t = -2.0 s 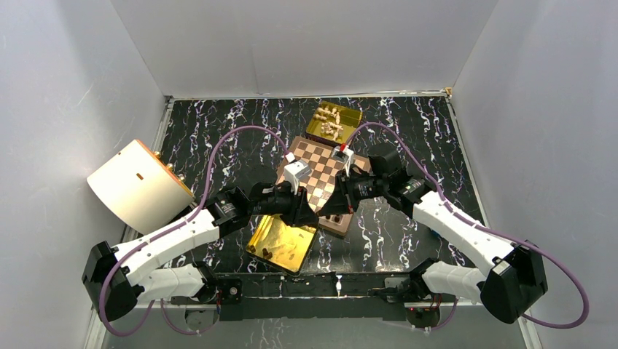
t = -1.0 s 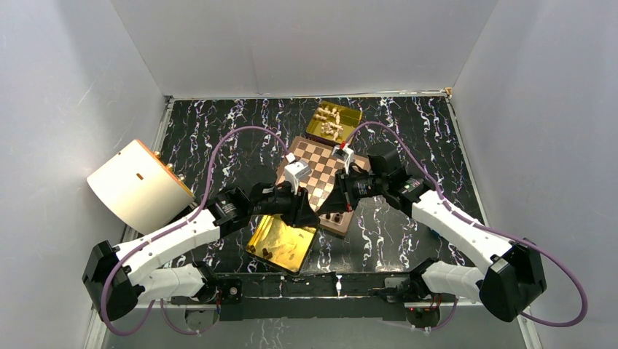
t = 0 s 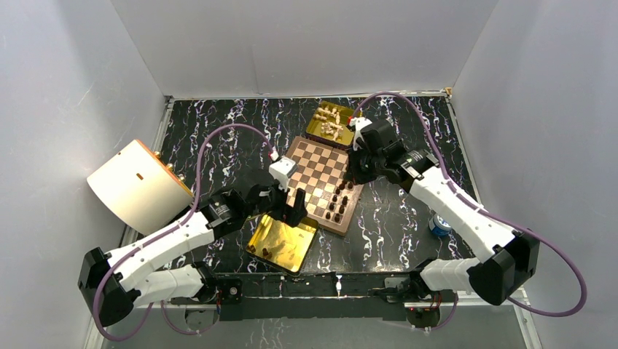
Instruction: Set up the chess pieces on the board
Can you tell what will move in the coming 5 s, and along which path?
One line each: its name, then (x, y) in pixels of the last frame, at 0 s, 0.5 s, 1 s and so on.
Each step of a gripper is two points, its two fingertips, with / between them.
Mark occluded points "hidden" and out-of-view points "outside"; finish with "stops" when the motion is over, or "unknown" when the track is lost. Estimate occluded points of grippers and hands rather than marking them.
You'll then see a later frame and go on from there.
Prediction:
robot's left gripper: (282, 198)/(306, 211) (253, 181)/(280, 189) (249, 186)/(275, 198) stops

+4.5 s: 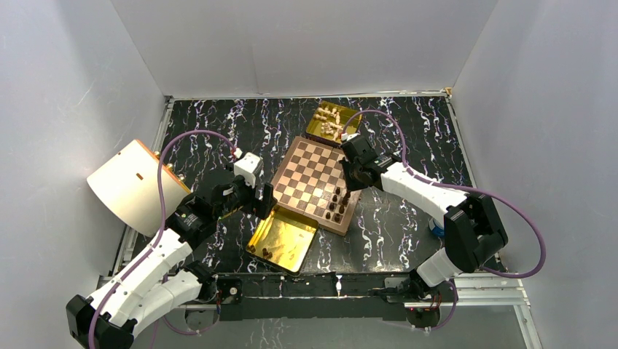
dark chess piece: (265, 252) (265, 252) (265, 252) (265, 252) (265, 252) (265, 252) (265, 252) (265, 252) (267, 248) (273, 239) (277, 226)
robot's left gripper: (251, 186)/(276, 200) (252, 186)/(276, 200) (251, 186)/(276, 199) (255, 195)/(280, 204) (258, 203)/(274, 206) (265, 230)/(277, 233) (260, 244)/(269, 246) (263, 246)/(270, 248) (261, 248)/(267, 250) (269, 237)/(273, 238) (271, 229)/(275, 230)
robot's right gripper: (350, 186)/(350, 186) (351, 186)/(351, 186) (349, 186)/(352, 185) (348, 183)/(353, 182) (344, 173)/(355, 172) (347, 174)/(358, 173) (352, 170)/(363, 169) stops

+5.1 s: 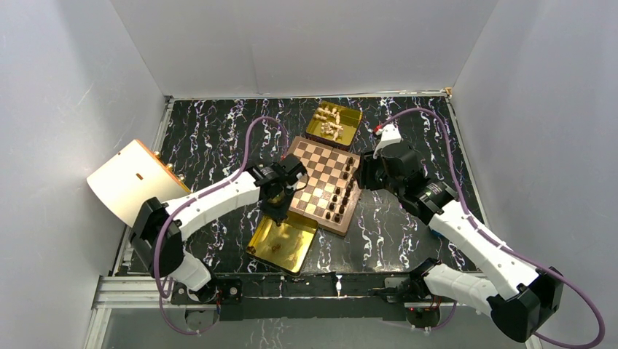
dark chess piece: (278, 223) (286, 206) (291, 198) (295, 196) (295, 196) (295, 196) hidden hidden hidden hidden hidden
robot's left gripper: (275, 220)/(279, 221) (287, 198)/(290, 199) (291, 195)/(294, 196) (292, 190)/(301, 193) (278, 168)/(293, 169) (242, 167)/(270, 169) (226, 185)/(254, 192) (221, 184)/(250, 190) stops
robot's right gripper: (355, 173)/(366, 171) (358, 178)/(369, 176) (357, 180)/(368, 178) (354, 182)/(366, 180) (337, 188)/(347, 187) (310, 198)/(320, 195) (294, 198)/(304, 194) (292, 196)/(300, 192) (295, 195)/(298, 193) (298, 188)/(301, 186) (337, 155)/(340, 155)

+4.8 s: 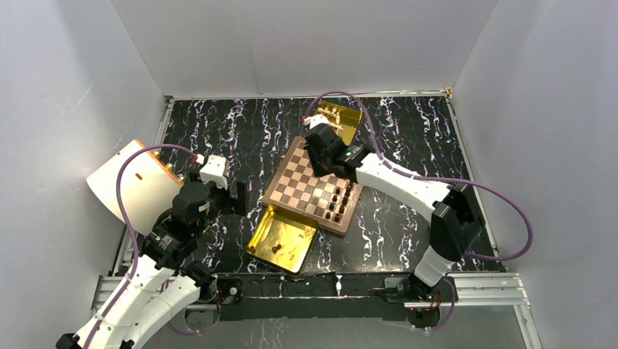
robot's left gripper: (220, 184)/(250, 190) (220, 184)/(250, 190) (220, 184)/(250, 191) (220, 184)/(250, 191) (220, 184)/(250, 191) (220, 184)/(250, 191) (220, 184)/(250, 191) (220, 184)/(250, 191) (222, 184)/(252, 191) (219, 187)/(249, 190) (236, 192)/(259, 194)
robot's right gripper: (316, 167)/(319, 166) (363, 154)/(366, 154) (362, 161)/(365, 160) (361, 163)/(364, 163) (360, 162)/(363, 162) (358, 165)/(363, 165) (358, 165)/(363, 165) (358, 165)/(362, 165) (357, 165)/(362, 165) (356, 164)/(364, 164) (358, 150)/(366, 151)

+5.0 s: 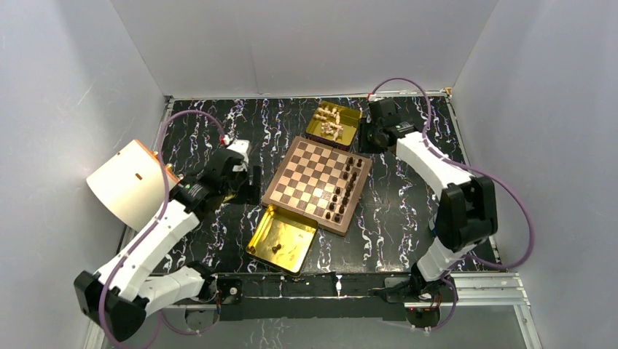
dark chess piece: hidden hidden hidden hidden hidden hidden hidden hidden (261, 243) (271, 235) (279, 232)
robot's left gripper: (236, 192)/(259, 194) (254, 217)/(262, 218) (258, 237)/(265, 238) (256, 237)/(262, 240) (251, 244)/(257, 248) (251, 244)/(258, 248) (251, 245)/(257, 249) (252, 247)/(255, 250) (257, 243)/(260, 244) (270, 232)/(272, 233) (278, 229)/(281, 230)
robot's right gripper: (358, 150)/(366, 150) (358, 164)/(366, 165) (359, 163)/(367, 163) (360, 162)/(368, 162) (361, 161)/(369, 161) (362, 160)/(370, 160) (362, 160)/(371, 160) (362, 160)/(371, 160) (362, 161)/(371, 160) (362, 163)/(370, 163) (363, 166)/(372, 166)

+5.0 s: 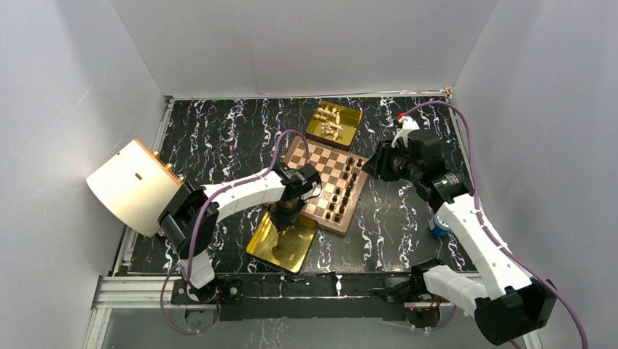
robot's left gripper: (279, 229)/(281, 230) (280, 229)/(286, 232) (283, 213)/(294, 219) (255, 171)/(278, 170) (218, 173)/(247, 174) (209, 185)/(238, 189) (205, 183)/(235, 187) (204, 183)/(234, 187) (205, 183)/(235, 187) (215, 182)/(244, 188) (221, 181)/(250, 188)
robot's right gripper: (363, 166)/(372, 166) (362, 169)/(370, 169) (354, 176)/(362, 176) (322, 202)/(330, 200) (287, 222)/(298, 216) (275, 226)/(286, 219) (278, 231)/(286, 225) (281, 231)/(284, 228) (283, 216)/(287, 213) (320, 179)/(323, 178) (353, 156)/(357, 156)

